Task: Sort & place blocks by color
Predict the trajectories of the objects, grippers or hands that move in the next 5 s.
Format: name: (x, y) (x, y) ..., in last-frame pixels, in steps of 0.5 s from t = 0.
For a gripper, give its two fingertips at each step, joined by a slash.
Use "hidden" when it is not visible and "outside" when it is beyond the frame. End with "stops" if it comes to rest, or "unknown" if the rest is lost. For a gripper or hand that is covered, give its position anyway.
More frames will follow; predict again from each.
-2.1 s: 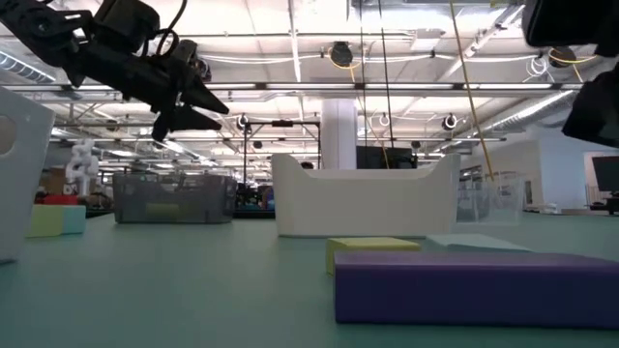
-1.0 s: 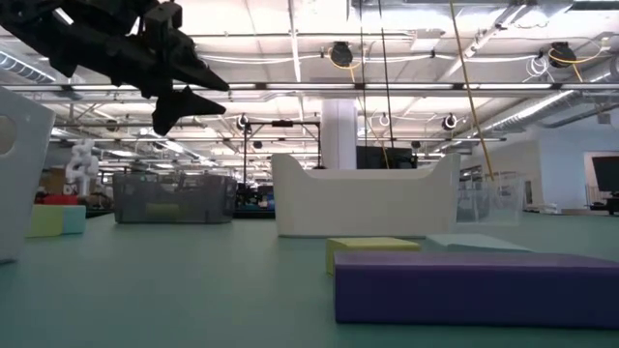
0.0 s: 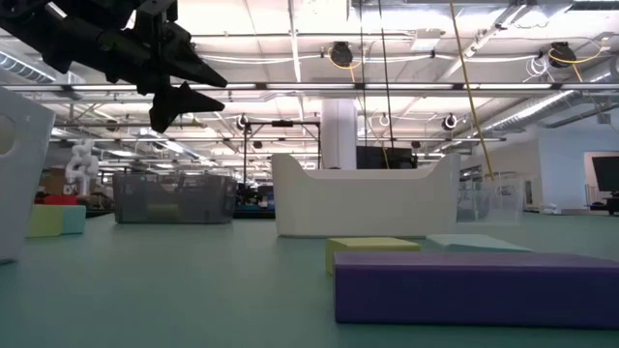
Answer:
plain wooden block: hidden hidden hidden (446, 14) (401, 35) (355, 56) hidden hidden hidden hidden hidden
robot's left gripper: (224, 106)/(226, 84) (224, 107)/(226, 85) (227, 100)/(228, 79) (241, 46)/(239, 26) (241, 39)/(239, 20) (241, 47)/(239, 29) (241, 49)/(239, 31) (240, 59)/(239, 42) (262, 85)/(264, 76) (284, 152)/(290, 150) (290, 191)/(297, 192)
robot's right gripper: outside outside outside outside/(424, 4) (361, 47)/(366, 48) (348, 52)/(354, 57) (360, 103)/(365, 111) (353, 126)/(367, 143) (353, 77)/(365, 100) (359, 88)/(371, 108) (359, 89)/(370, 107)

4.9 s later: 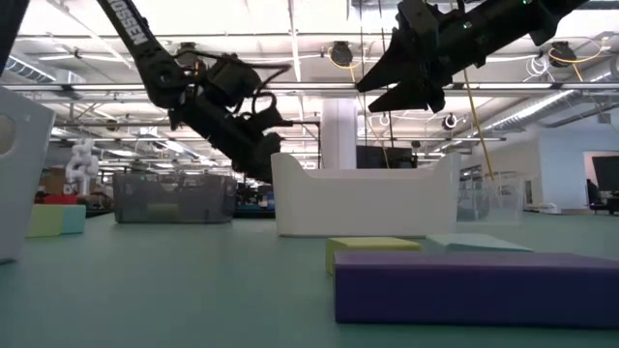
light blue cube: hidden hidden hidden hidden (307, 102) (306, 45) (273, 74) (47, 50) hidden hidden hidden
robot's left gripper: (289, 185)/(296, 186) (291, 206)/(298, 207) (298, 214)/(303, 216) (301, 199)/(306, 200) (308, 104)/(313, 101) (314, 38)/(317, 28) (281, 81)/(280, 63) (49, 77)/(42, 41) outside outside (67, 158)/(68, 145)
robot's right gripper: (359, 89)/(371, 108) (359, 89)/(370, 107) (359, 90)/(371, 108) (362, 95)/(374, 113) (363, 96)/(374, 113) (361, 94)/(373, 111) (350, 72)/(361, 91) (364, 102)/(376, 121) stops

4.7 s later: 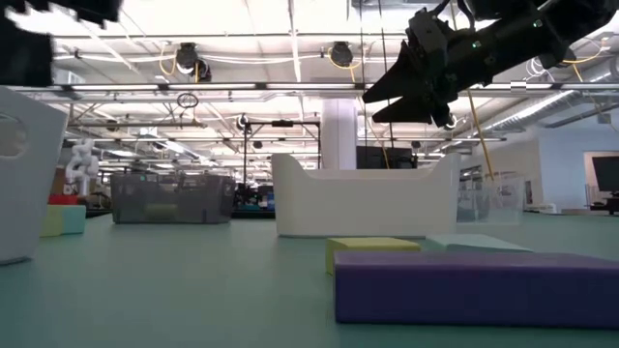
light blue cube: (71, 219) (71, 219) (71, 219) (79, 214) (148, 137) (238, 30) hidden hidden hidden hidden hidden
robot's left gripper: outside (72, 165)/(80, 164) (71, 193)/(80, 194) (61, 219)/(70, 220) (159, 162)/(164, 158) outside outside outside outside outside (25, 191)/outside

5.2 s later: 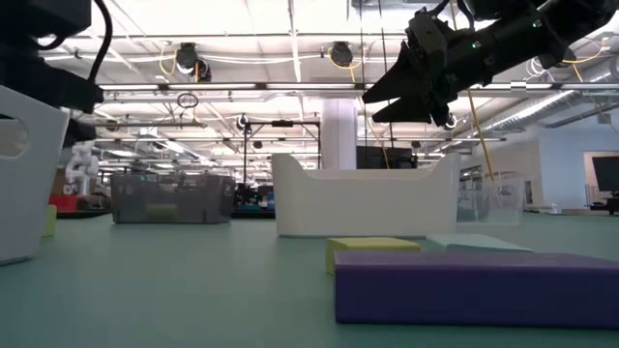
yellow block: (39, 220) (43, 220) hidden hidden hidden (233, 38) (192, 115) (176, 165) (191, 191) (209, 201) (209, 201)
robot's left gripper: (29, 203)/outside (53, 212)/(13, 217) (48, 228)/(39, 230) (222, 73)/(221, 70) outside (252, 63)/(255, 61) (191, 136)/(195, 137) (188, 167)/(193, 167) (189, 177)/(199, 179) (207, 158)/(217, 158) (269, 135)/(277, 131)
robot's right gripper: (364, 99)/(374, 117) (364, 99)/(374, 117) (364, 99)/(374, 117) (364, 99)/(374, 117) (364, 99)/(374, 117) (364, 99)/(374, 117) (364, 99)/(374, 117) (364, 99)/(374, 117) (359, 87)/(369, 107) stops

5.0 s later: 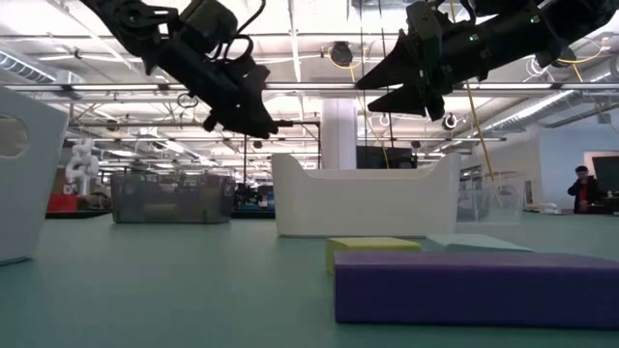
robot's left gripper: (269, 135)/(277, 131) (266, 144)/(273, 137) (266, 136)/(272, 128) (266, 136)/(273, 128) (275, 125)/(282, 117) (285, 112)/(292, 102) (286, 110)/(293, 99) (286, 111)/(292, 101) (282, 116)/(288, 107) stops
robot's right gripper: (358, 86)/(369, 107) (354, 72)/(365, 95) (350, 56)/(361, 83) (343, 72)/(358, 97) (336, 89)/(352, 111) (327, 106)/(344, 128) (308, 142)/(326, 157) (299, 182)/(316, 190) (311, 212)/(323, 210) (319, 223)/(329, 220) (325, 223)/(329, 222)

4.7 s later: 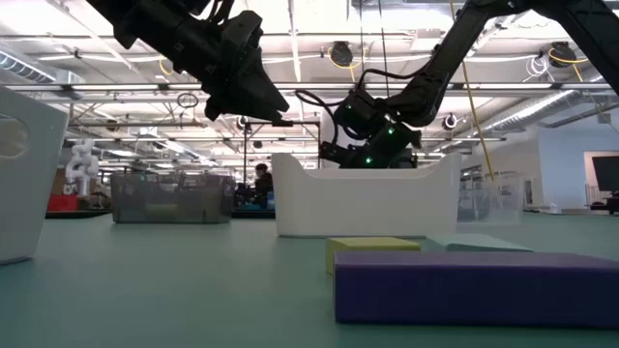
plain wooden block: hidden hidden (321, 105) (315, 49) (316, 5) (348, 65) (376, 130) hidden hidden hidden hidden
robot's left gripper: (281, 118)/(287, 109) (281, 118)/(287, 109) (281, 118)/(287, 109) (281, 118)/(287, 109) (280, 118)/(287, 109) (280, 117)/(286, 107) (280, 116)/(286, 106) (285, 108)/(292, 97) (297, 113)/(305, 103) (272, 142)/(282, 134) (248, 128)/(257, 119)
robot's right gripper: (322, 223)/(329, 221) (323, 214)/(326, 213) (317, 156)/(321, 157) (307, 57)/(310, 64) outside (326, 34)/(329, 50) (371, 136)/(378, 148) (362, 129)/(373, 148) (357, 72)/(364, 93) (364, 93)/(376, 107) (331, 142)/(347, 149)

